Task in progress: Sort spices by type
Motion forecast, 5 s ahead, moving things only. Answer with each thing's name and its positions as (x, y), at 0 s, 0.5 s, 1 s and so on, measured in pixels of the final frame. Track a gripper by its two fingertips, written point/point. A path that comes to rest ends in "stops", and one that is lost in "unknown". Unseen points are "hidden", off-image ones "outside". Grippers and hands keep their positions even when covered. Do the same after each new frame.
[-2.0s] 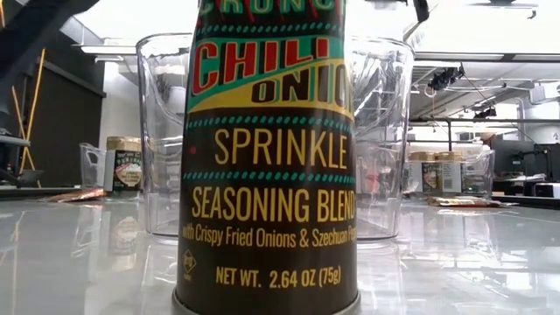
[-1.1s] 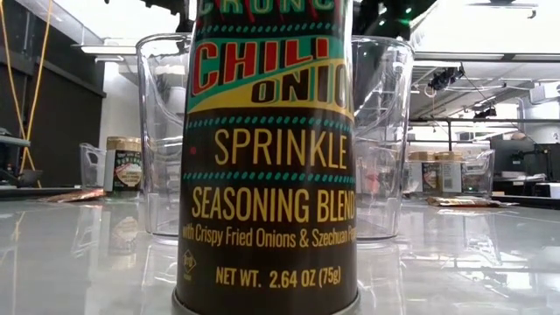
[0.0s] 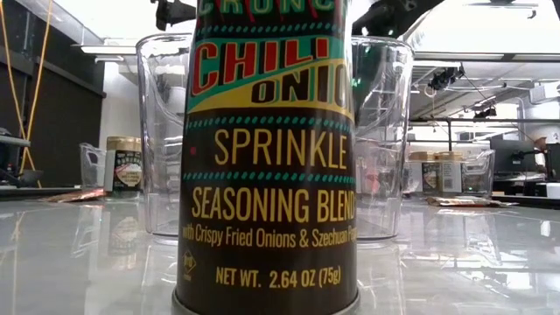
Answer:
gold-lidded spice jar with dark label: hidden (374, 118) (385, 153) (392, 170) stops
robot's left gripper: (207, 14)/outside (209, 24)/outside (213, 24)/outside (213, 24)/outside (213, 24)/outside (214, 16)/outside (169, 67)/(185, 42) (141, 106)/(142, 106) (125, 126)/(125, 126) (139, 137)/(139, 137) (205, 145)/(205, 145)
robot's right gripper: (319, 150)/(325, 151) (373, 105)/(389, 106) (384, 152)/(406, 150) (382, 163)/(404, 160) (381, 162)/(407, 159) (377, 136)/(403, 135) (312, 89)/(332, 104) (339, 55)/(348, 64) (367, 38)/(367, 39) (365, 35)/(365, 35) (365, 34)/(365, 34)

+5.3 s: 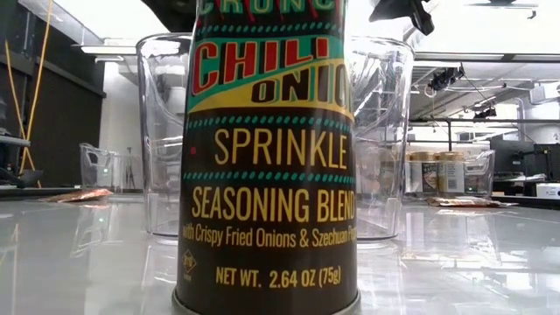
gold-lidded spice jar with dark label: hidden hidden hidden hidden hidden hidden hidden (423, 104) (441, 134) (453, 156) (452, 169)
robot's left gripper: (271, 145)/(271, 145) (334, 103)/(334, 103) (255, 38)/(255, 38) (192, 28)/(192, 28) (191, 23)/(191, 23) (191, 23)/(191, 23) (190, 25)/(190, 25) (195, 23)/(195, 23) stops
robot's right gripper: (367, 24)/(367, 24) (359, 8)/(359, 8) (325, 27)/(334, 46) (320, 110)/(334, 123) (325, 141)/(340, 149) (330, 166)/(345, 170) (340, 124)/(351, 129) (421, 106)/(443, 103) (438, 138)/(463, 133) (440, 157)/(466, 151) (436, 159)/(469, 151)

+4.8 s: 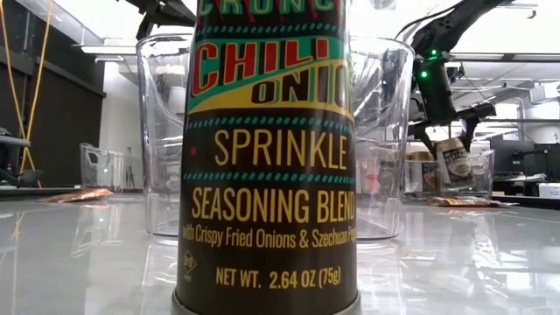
robot's left gripper: (199, 25)/(199, 25) (199, 25)/(199, 25) (199, 25)/(199, 25) (199, 25)/(199, 25) (198, 27)/(198, 27) (193, 38)/(193, 38) (196, 33)/(196, 33) (191, 38)/(191, 38) stops
robot's right gripper: (438, 159)/(467, 152) (435, 156)/(468, 148) (410, 140)/(434, 139) (442, 164)/(443, 164) (441, 154)/(441, 154) (352, 59)/(353, 61) (280, 76)/(299, 97) (265, 122)/(290, 131) (259, 147)/(286, 153) (260, 161)/(284, 165) (270, 155)/(286, 157)

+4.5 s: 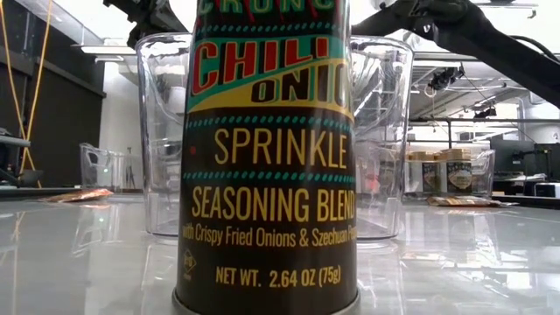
clear plastic bin: (275, 138) (275, 138) (275, 138) (275, 138) (275, 138) (275, 138) (277, 139) (276, 139) (277, 142) (284, 150) (291, 157)
robot's left gripper: (190, 39)/(190, 39) (190, 39)/(190, 39) (183, 49)/(183, 49) (197, 27)/(197, 27) outside outside outside outside stops
robot's right gripper: (260, 161)/(284, 165) (270, 155)/(286, 157) (277, 45)/(289, 58) (303, 19)/(308, 40) (298, 107)/(310, 116) (296, 121)/(310, 129) (295, 120)/(313, 130) (285, 103)/(302, 116) (264, 98)/(269, 115) (241, 168)/(240, 170) (255, 203)/(250, 197)

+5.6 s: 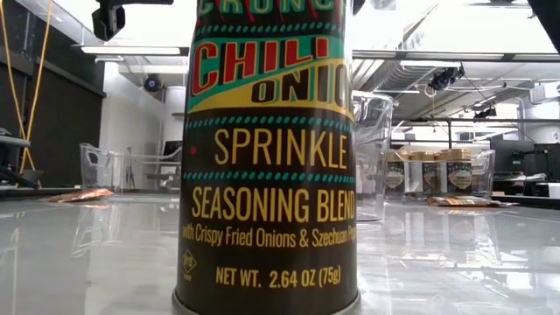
robot's left gripper: (173, 2)/(173, 2) (167, 2)/(167, 2) (167, 5)/(167, 5) (165, 11)/(165, 11) (163, 16)/(163, 16) (162, 18)/(162, 18) (160, 22)/(160, 22) (158, 27)/(158, 27) stops
robot's right gripper: (245, 146)/(245, 147) (255, 58)/(267, 77) (232, 90)/(247, 106) (232, 119)/(250, 132) (234, 137)/(253, 150) (241, 129)/(263, 142) (248, 105)/(266, 117) (240, 73)/(243, 76) (223, 104)/(223, 105) (240, 126)/(240, 126) (267, 140)/(267, 140)

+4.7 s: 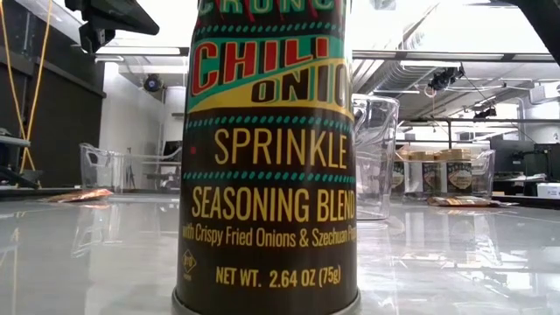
clear plastic bin: (308, 157) (308, 157) (308, 157) (307, 158) (307, 158) (299, 156) (279, 150) (258, 144) (250, 142) stops
robot's left gripper: (158, 32)/(158, 32) (158, 32)/(158, 32) (155, 37)/(155, 37) (155, 38)/(155, 38) (152, 37)/(152, 37) (152, 37)/(152, 37) (152, 38)/(152, 38) (152, 38)/(152, 38) (144, 45)/(144, 45) stops
robot's right gripper: (250, 131)/(250, 131) (272, 143)/(272, 143) (279, 145)/(279, 145) (269, 134)/(269, 134) (291, 141)/(291, 141) (305, 162)/(305, 162) (319, 162)/(319, 162) (320, 158)/(320, 158) (384, 121)/(384, 121) outside outside

